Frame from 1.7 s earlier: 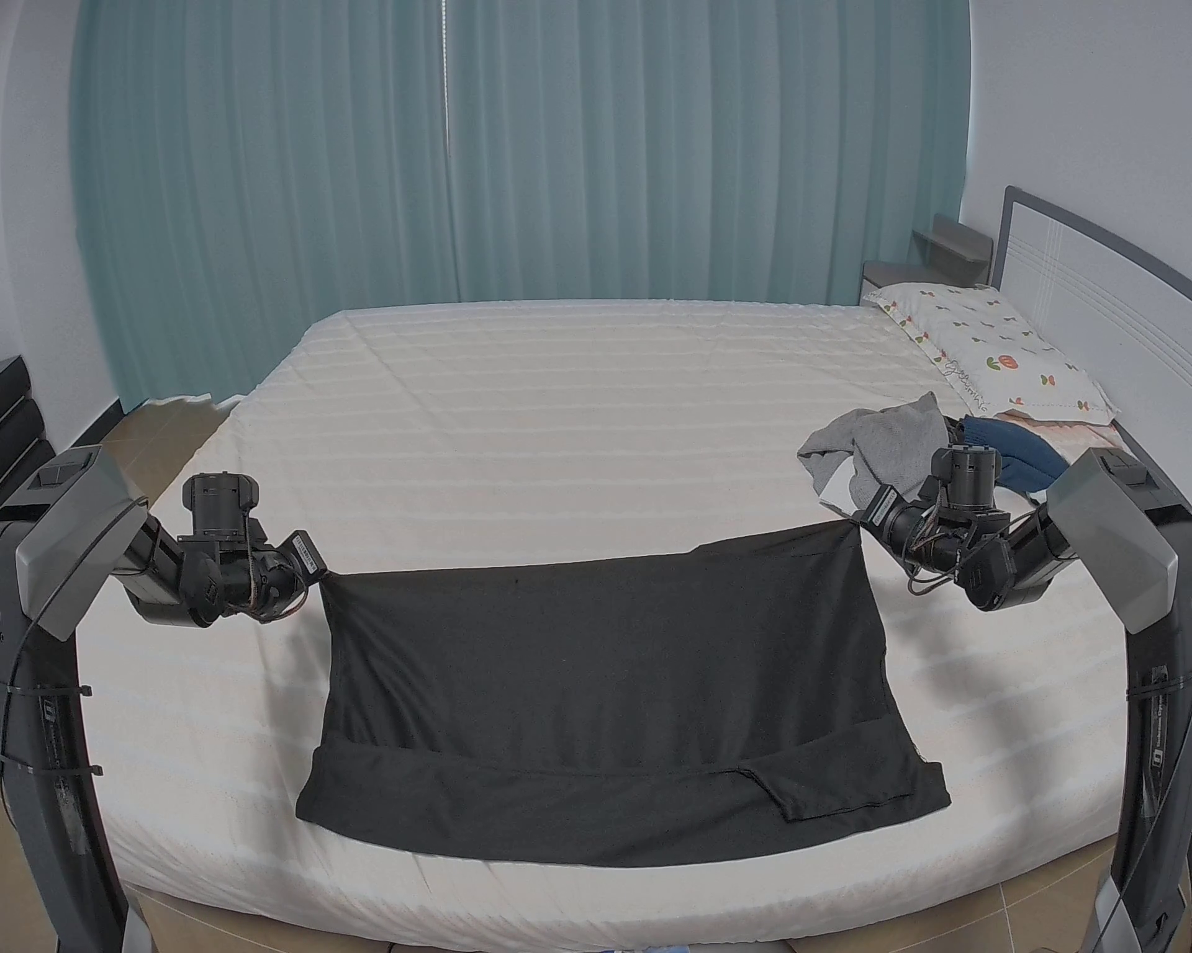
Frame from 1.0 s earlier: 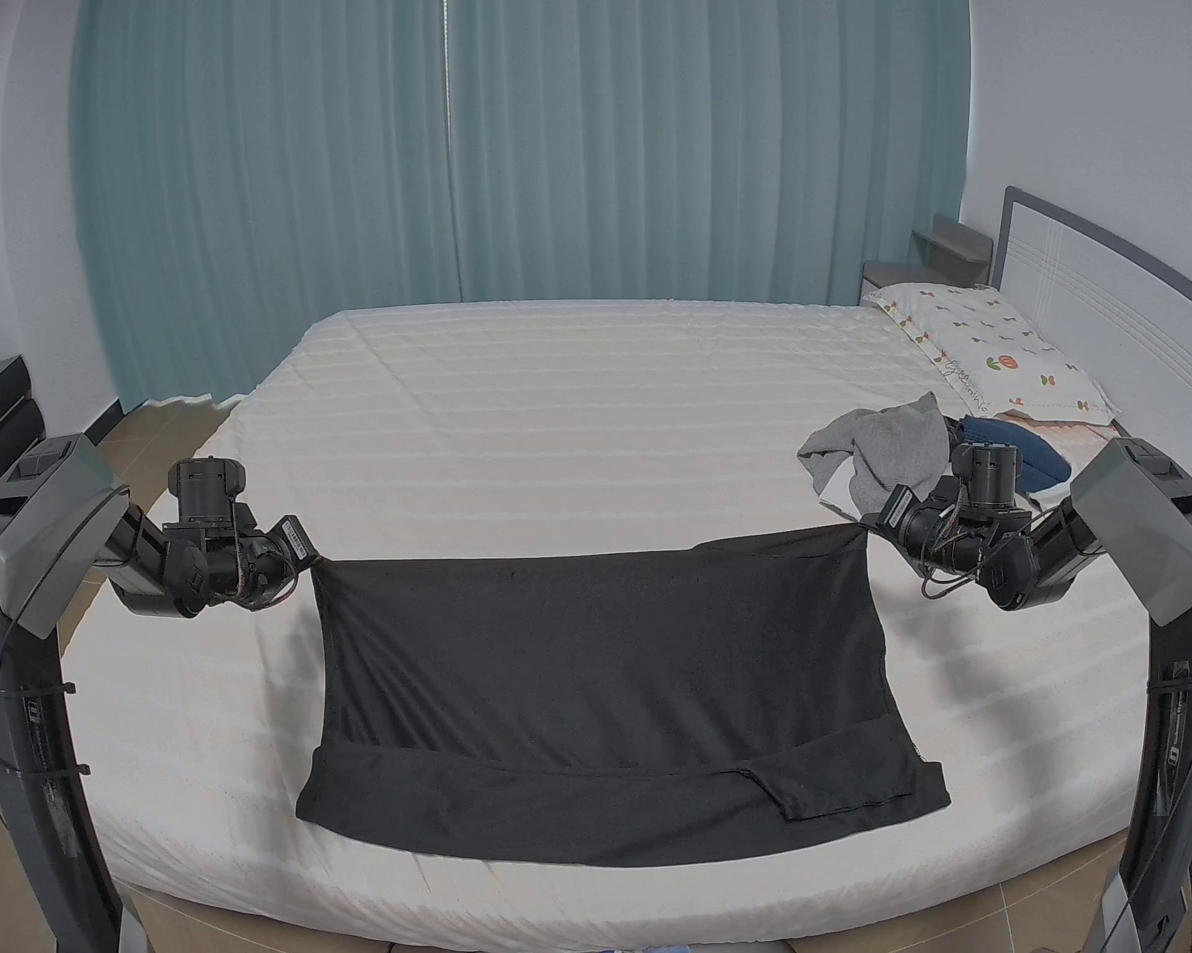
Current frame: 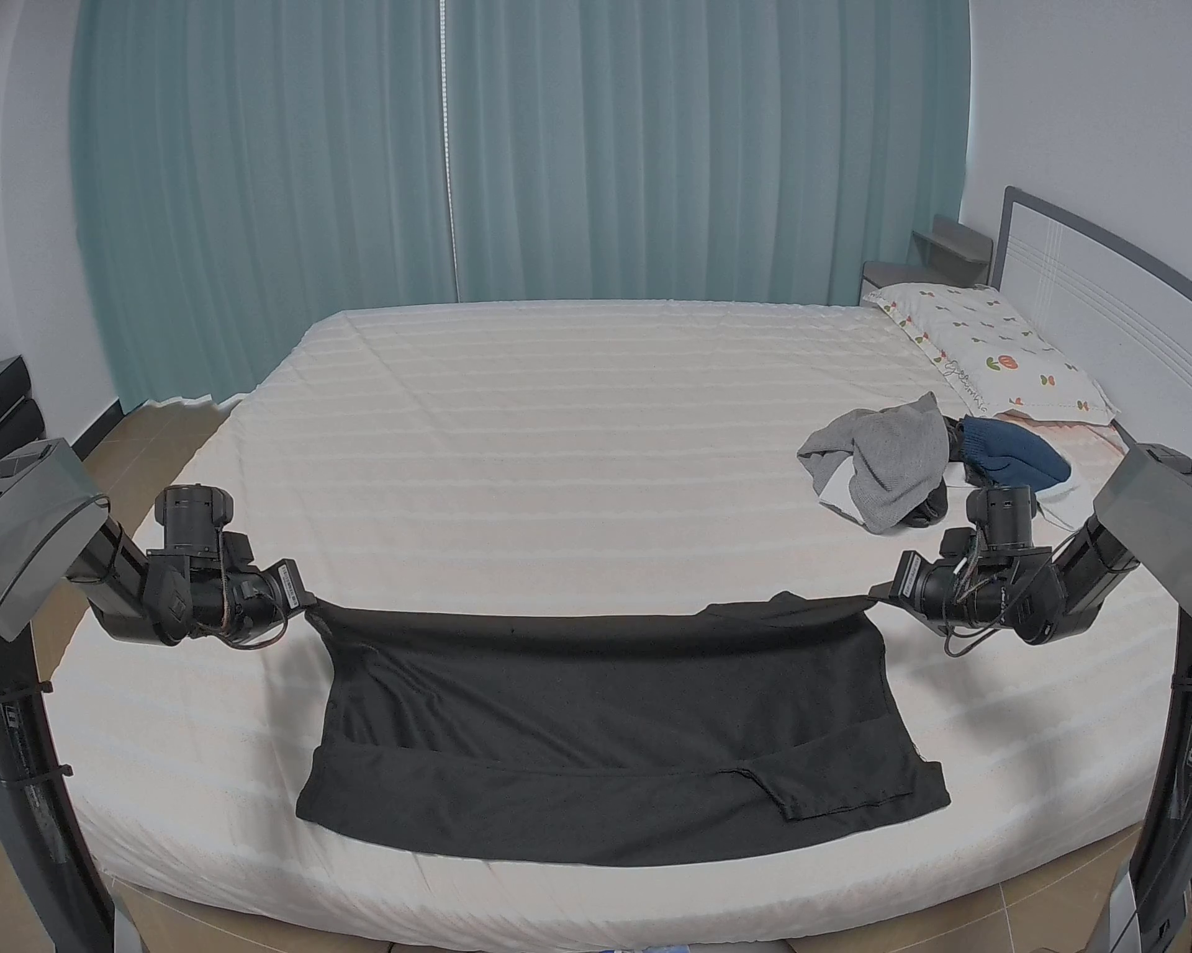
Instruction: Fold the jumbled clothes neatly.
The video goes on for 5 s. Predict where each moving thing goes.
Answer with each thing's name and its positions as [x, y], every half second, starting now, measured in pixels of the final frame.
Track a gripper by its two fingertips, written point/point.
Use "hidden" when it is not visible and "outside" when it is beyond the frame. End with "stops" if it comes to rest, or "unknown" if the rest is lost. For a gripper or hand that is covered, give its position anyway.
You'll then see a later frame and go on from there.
black T-shirt: [615, 728] [617, 740] [620, 752] stops
robot's left gripper: [308, 607]/[312, 605] [301, 655]/[306, 653] [297, 721]/[301, 721] [296, 749]/[306, 748] [267, 748]/[336, 742] [271, 697]/[331, 663] [312, 691]/[369, 651] [343, 677]/[347, 674] [323, 660]/[326, 658] stops
robot's right gripper: [878, 590]/[880, 591] [894, 640]/[897, 642] [910, 690]/[913, 691] [906, 701]/[909, 702] [879, 686]/[930, 702] [882, 612]/[924, 657] [870, 607]/[907, 660] [874, 602]/[908, 658] [861, 605]/[895, 658] [873, 631]/[876, 634] [879, 615]/[881, 618]

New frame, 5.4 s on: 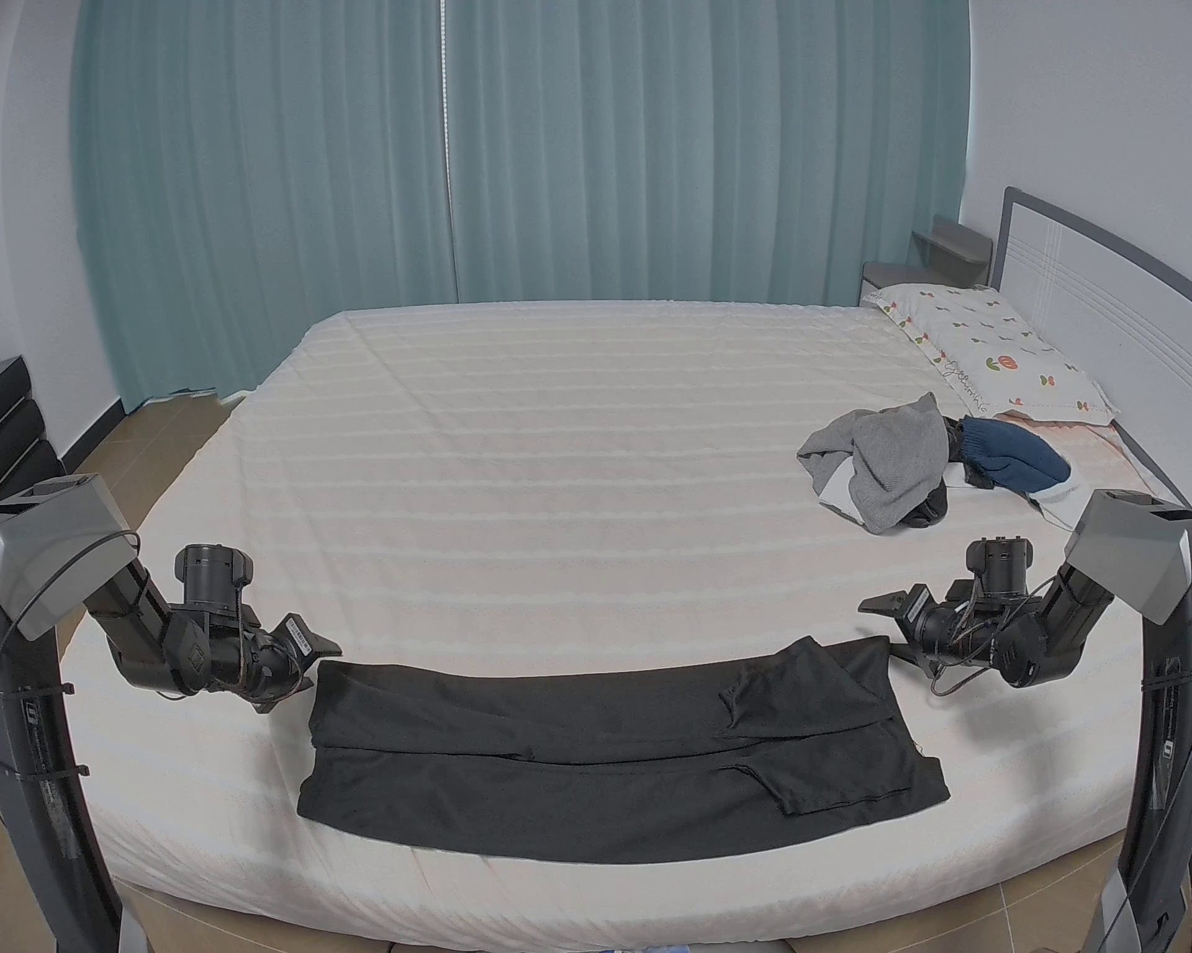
robot's right gripper: [868, 592]/[896, 639] [858, 618]/[892, 664] [850, 646]/[888, 685] [873, 680]/[875, 682] [860, 660]/[894, 692] [836, 607]/[877, 644] [820, 650]/[860, 676] [855, 677]/[857, 678] [854, 664]/[875, 675] [789, 633]/[844, 654] [725, 648]/[794, 646]

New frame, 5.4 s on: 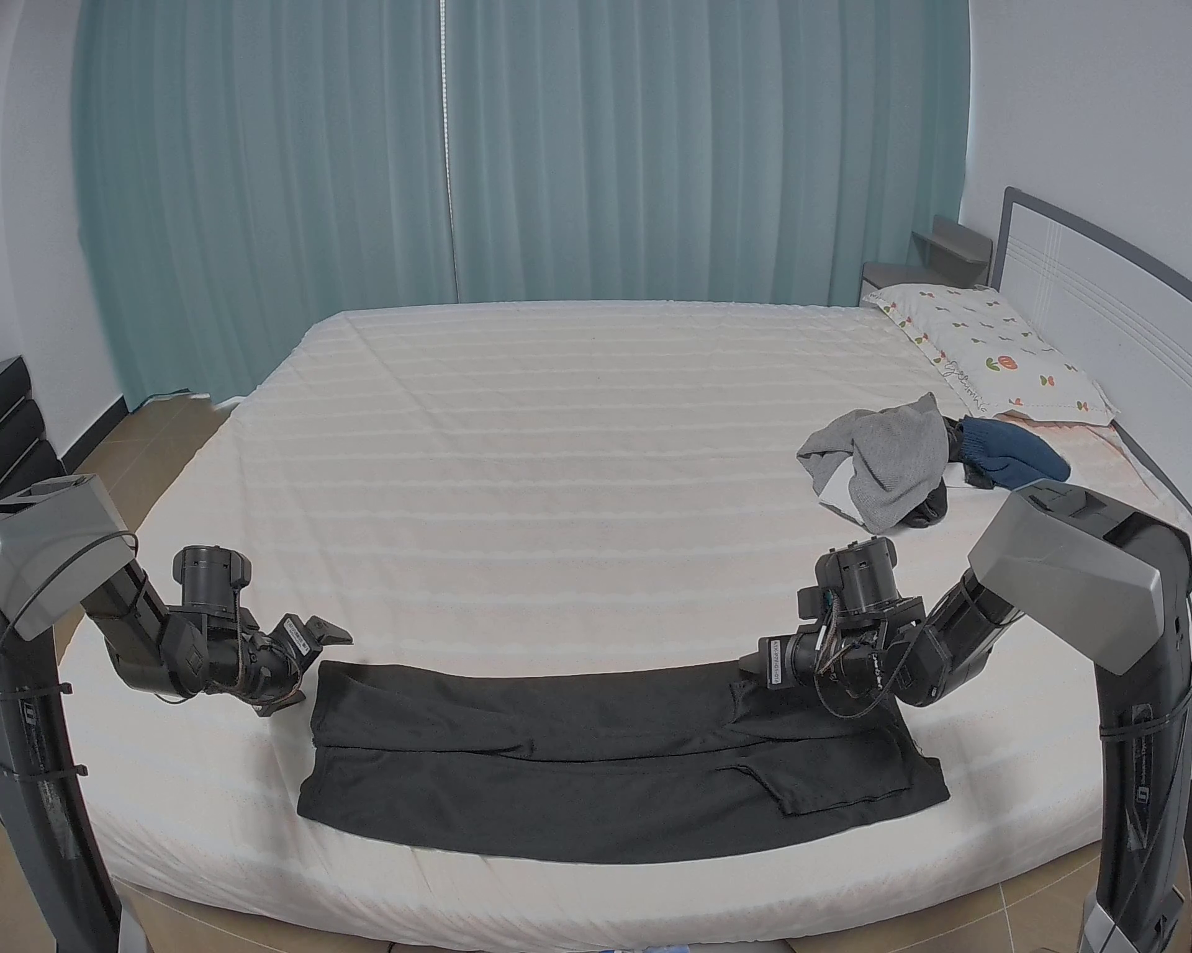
black T-shirt: [622, 758] [622, 758] [622, 758] [622, 758] [622, 758] [622, 758] [622, 758] [621, 742] [620, 719] stops
robot's left gripper: [303, 695]/[349, 641] [303, 695]/[349, 641] [303, 695]/[349, 641] [303, 695]/[349, 641] [303, 695]/[349, 641] [304, 695]/[350, 642] [303, 696]/[347, 641] [294, 724]/[337, 662] [298, 750]/[341, 692] [303, 772]/[355, 724] [326, 760]/[331, 756]
robot's right gripper: [750, 651]/[768, 649] [749, 638]/[753, 638] [722, 635]/[777, 629] [727, 663]/[772, 655] [744, 650]/[748, 649] [709, 645]/[763, 637] [759, 597]/[820, 629] [839, 596]/[871, 662] [856, 617]/[877, 689] [857, 625]/[878, 696] [855, 631]/[876, 701]

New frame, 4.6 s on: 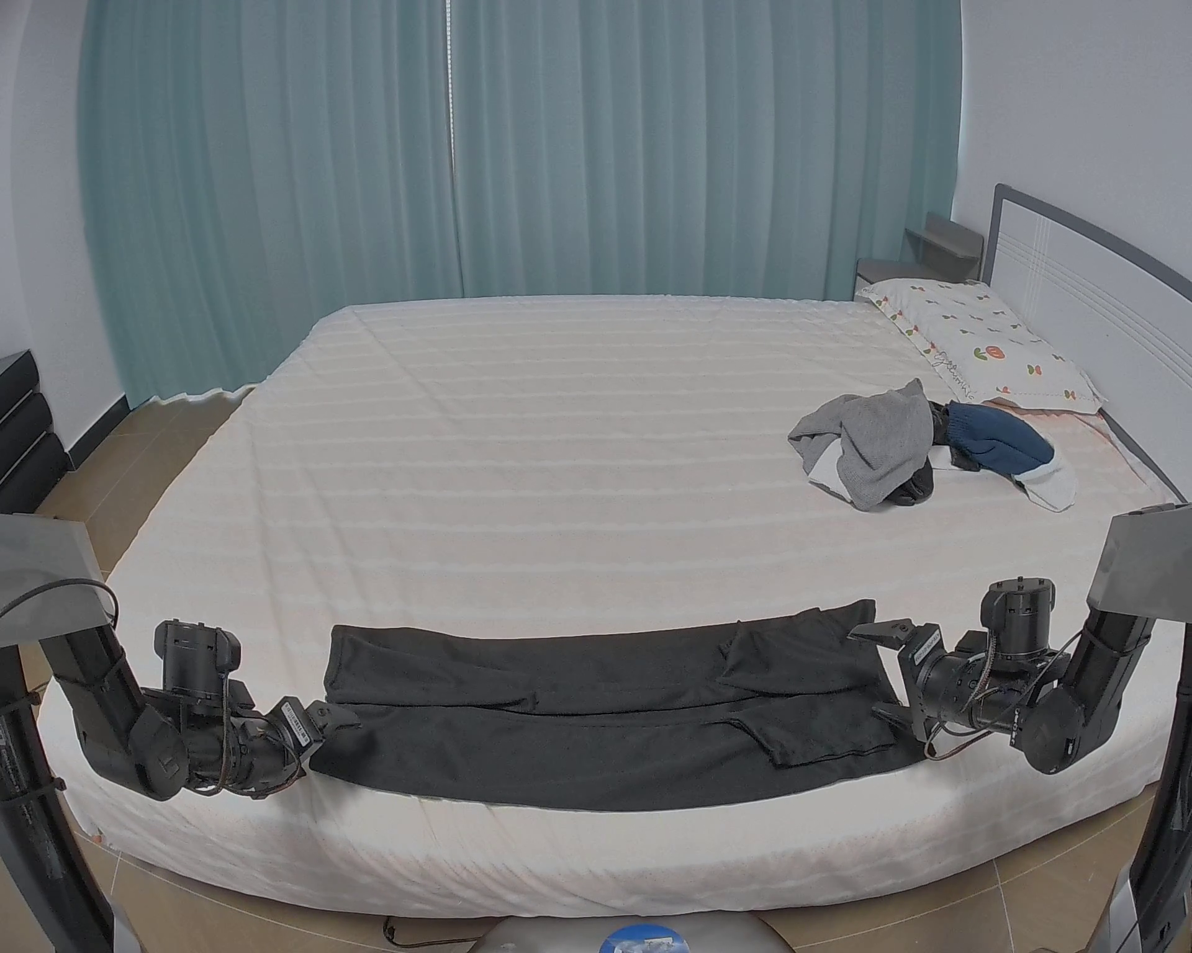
black T-shirt: [620, 715] [620, 715] [619, 716] [618, 717] [618, 717] [618, 717] [618, 715] [617, 714] [617, 713] [617, 697] [617, 685]
robot's left gripper: [306, 771]/[359, 723] [323, 763]/[326, 760] [314, 768]/[319, 765] [283, 752]/[335, 702] [308, 644]/[354, 591] [331, 654]/[373, 609] [330, 638]/[333, 635] [325, 641]/[330, 636] [312, 669]/[351, 614] [308, 677]/[350, 627] [337, 664]/[384, 622]
robot's right gripper: [856, 627]/[877, 697] [855, 631]/[876, 701] [855, 633]/[876, 703] [855, 634]/[877, 704] [851, 635]/[873, 704] [847, 641]/[870, 708] [846, 642]/[869, 709] [846, 642]/[869, 709] [872, 618]/[892, 684] stops

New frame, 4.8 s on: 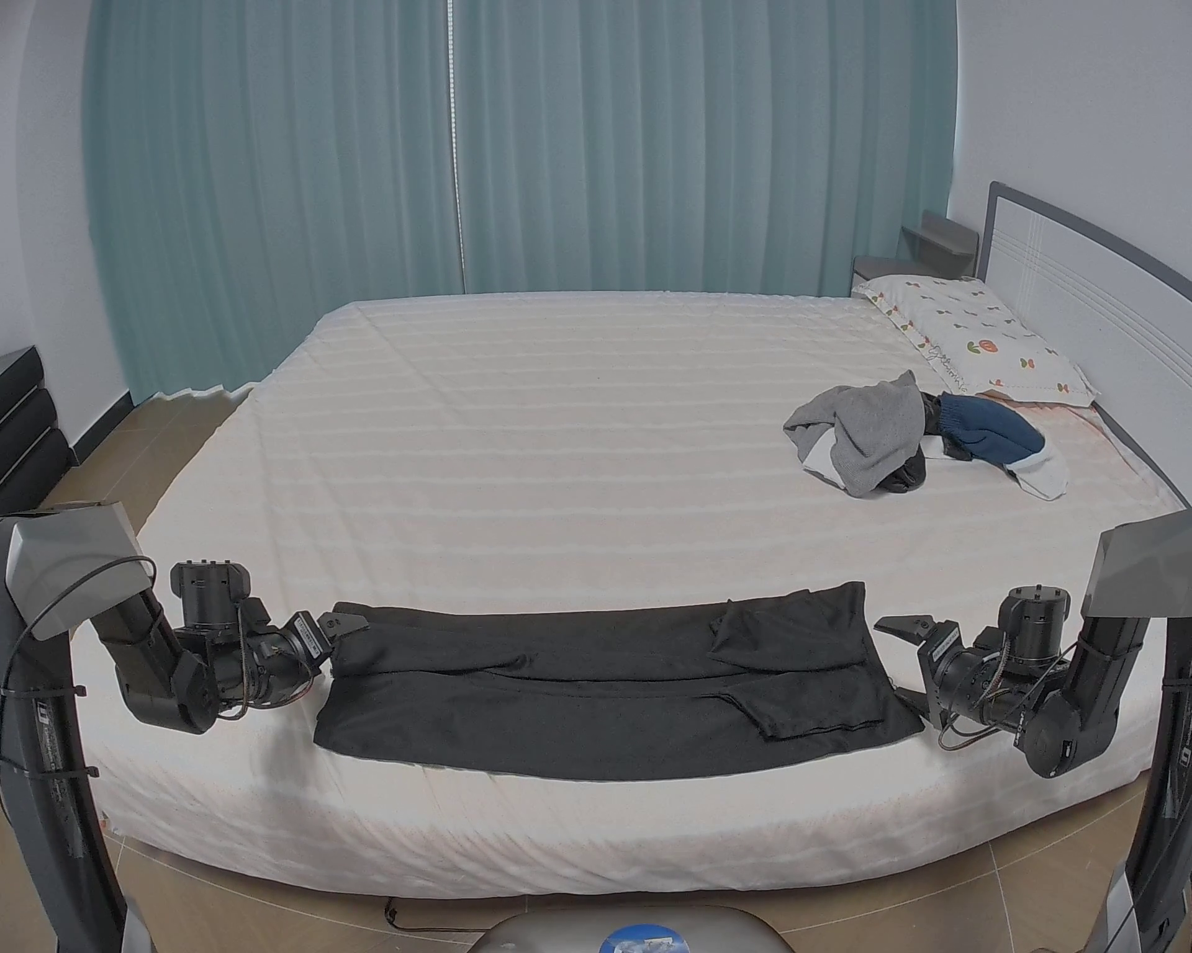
black T-shirt: [617, 685] [617, 685] [617, 685] [617, 685] [618, 685] [606, 686] [574, 687] [529, 686] [485, 685] [454, 693] [449, 696]
robot's left gripper: [323, 667]/[369, 624] [342, 671]/[392, 633] [365, 664]/[370, 661] [357, 653]/[362, 650] [364, 651]/[368, 647] [371, 634]/[375, 630] [386, 620]/[391, 616] [449, 610]/[455, 606] [520, 606]/[527, 602] [524, 642]/[580, 611] [486, 632]/[557, 574]

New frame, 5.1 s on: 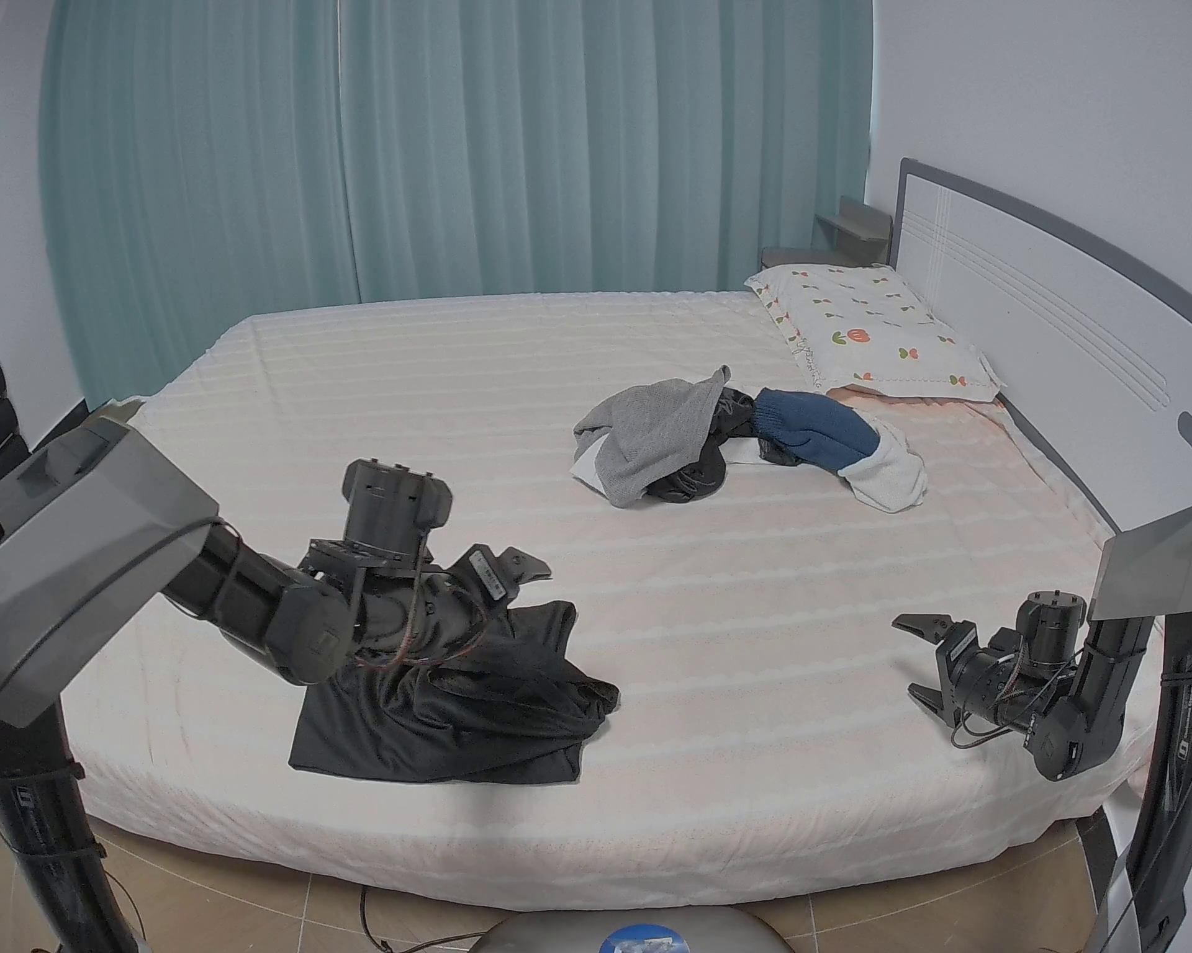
black T-shirt: [449, 696] [460, 696] [538, 701] [574, 708] [579, 709] [594, 713] [605, 717] [622, 718] [667, 723] [697, 728] [697, 728]
robot's left gripper: [464, 638]/[530, 576] [371, 661]/[405, 587] [358, 684]/[390, 612] [361, 680]/[392, 608] [370, 672]/[400, 599] [370, 671]/[400, 598] [369, 672]/[398, 598] [362, 665]/[384, 587] stops
robot's right gripper: [898, 616]/[912, 680] [878, 633]/[894, 696] [855, 658]/[878, 717] [763, 686]/[817, 711] [644, 659]/[716, 670] [588, 673]/[662, 678] [584, 684]/[656, 686] [586, 692]/[658, 693] [604, 706]/[676, 702] [651, 700]/[723, 691] [654, 714]/[725, 704]

